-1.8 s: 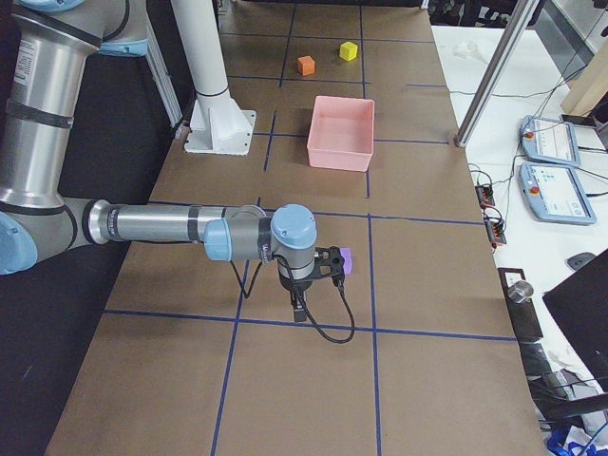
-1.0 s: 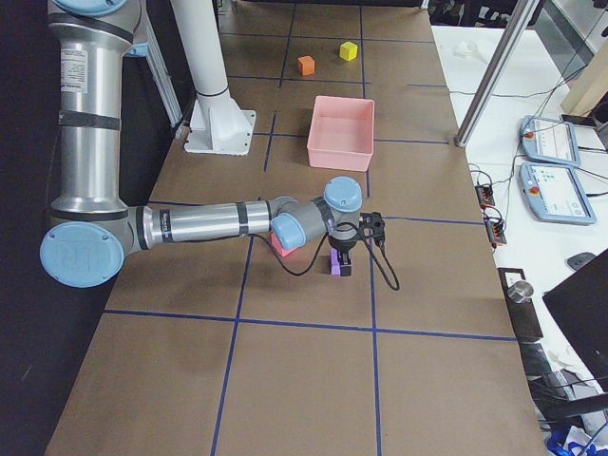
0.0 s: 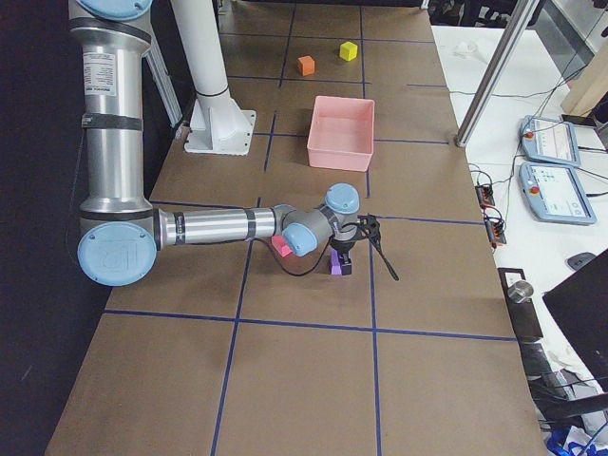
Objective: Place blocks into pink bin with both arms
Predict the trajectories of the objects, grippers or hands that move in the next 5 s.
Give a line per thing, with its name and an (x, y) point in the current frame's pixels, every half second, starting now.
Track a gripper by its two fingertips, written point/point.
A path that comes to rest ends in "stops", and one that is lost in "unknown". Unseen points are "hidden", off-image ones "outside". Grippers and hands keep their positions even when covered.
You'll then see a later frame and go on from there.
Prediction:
purple block: (341, 261) (341, 261) (342, 261) (343, 260) (357, 208) (362, 155) (349, 127) hidden hidden hidden hidden
robot's left gripper: outside outside outside outside outside outside outside outside/(345, 2) (357, 12)/(348, 20) (361, 29)/(351, 36) (355, 43)/(346, 49)
robot's right gripper: (340, 247)/(345, 272) (338, 248)/(344, 272) (335, 252)/(341, 275) (338, 252)/(342, 268) (354, 215)/(358, 230) (361, 149)/(361, 162) (346, 120)/(344, 132) (347, 113)/(343, 130) (361, 131)/(361, 150) (371, 180)/(379, 202) (365, 212)/(377, 237)

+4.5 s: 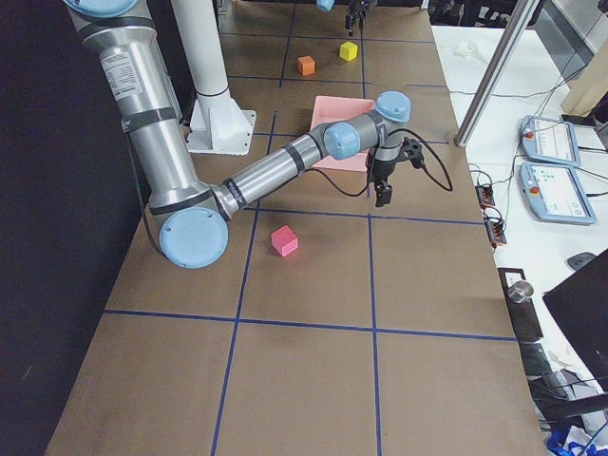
yellow block: (349, 51) (349, 51) (349, 52) (349, 52) (350, 53) (345, 67) (340, 82) (332, 101) (325, 118) stops
robot's left gripper: (360, 30)/(351, 37) (355, 43)/(346, 50) (352, 48)/(344, 54) (349, 53)/(342, 58) (353, 53)/(347, 58) (365, 49)/(361, 55) (348, 76)/(346, 83) (337, 92)/(335, 103) stops
robot's right gripper: (370, 183)/(379, 206) (365, 213)/(377, 237) (363, 218)/(374, 243) (357, 224)/(370, 249) (355, 227)/(367, 251) (354, 226)/(366, 251) (354, 219)/(363, 244) (338, 222)/(346, 246) (307, 215)/(318, 237) (290, 219)/(302, 240) (283, 228)/(294, 248)

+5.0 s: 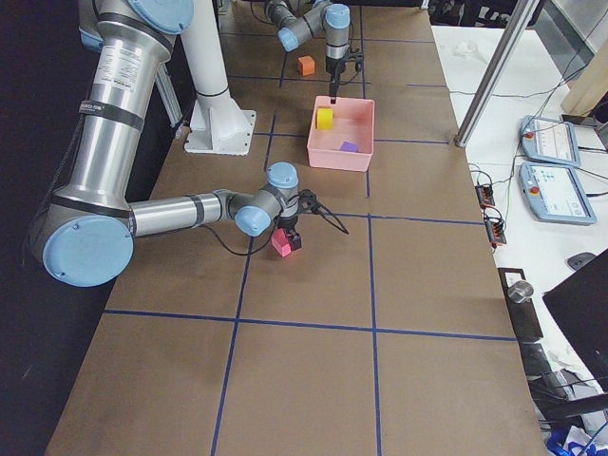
red block: (284, 241) (284, 242) (294, 220) (309, 186) (318, 158) (323, 133) (329, 147) stops
robot's left gripper: (337, 92)/(334, 104) (347, 81)/(342, 93) (357, 56)/(348, 65) (348, 44)/(336, 51) (337, 40)/(325, 47) (333, 41)/(321, 47) (324, 51)/(310, 56) (316, 58)/(302, 62) (312, 63)/(298, 66) (309, 67)/(298, 69) (309, 68)/(300, 70)
robot's right gripper: (282, 229)/(294, 248) (280, 236)/(288, 251) (281, 231)/(287, 245) (301, 193)/(302, 208) (323, 135)/(320, 149) (325, 115)/(319, 128) (324, 110)/(318, 126) (323, 112)/(317, 128) (323, 113)/(317, 130) (323, 115)/(317, 131) (328, 118)/(324, 135)

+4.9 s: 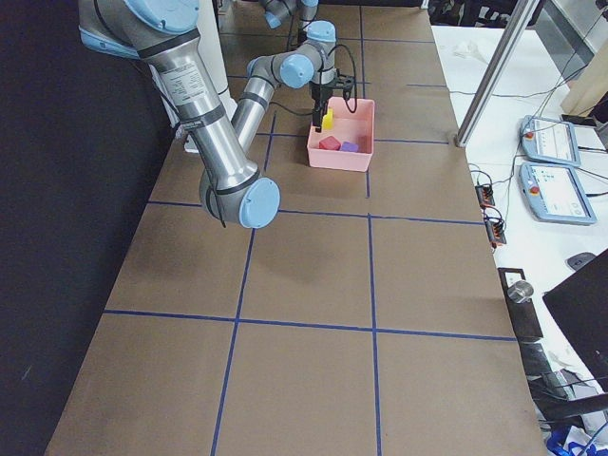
orange block: hidden hidden (322, 76) (327, 98) (331, 119) (334, 134) stops
robot's left gripper: (309, 68)/(299, 70) (317, 68)/(307, 70) (329, 70)/(320, 74) (339, 77)/(332, 82) (349, 90)/(341, 99) (352, 84)/(343, 94) (368, 56)/(357, 65) (366, 18)/(358, 26) outside/(344, 2) outside outside
robot's right gripper: (326, 116)/(322, 133) (333, 131)/(333, 150) (336, 168)/(342, 188) (329, 209)/(340, 233) (313, 237)/(325, 264) (298, 253)/(308, 284) (292, 263)/(300, 295) (294, 266)/(301, 298) (300, 264)/(307, 296) stops

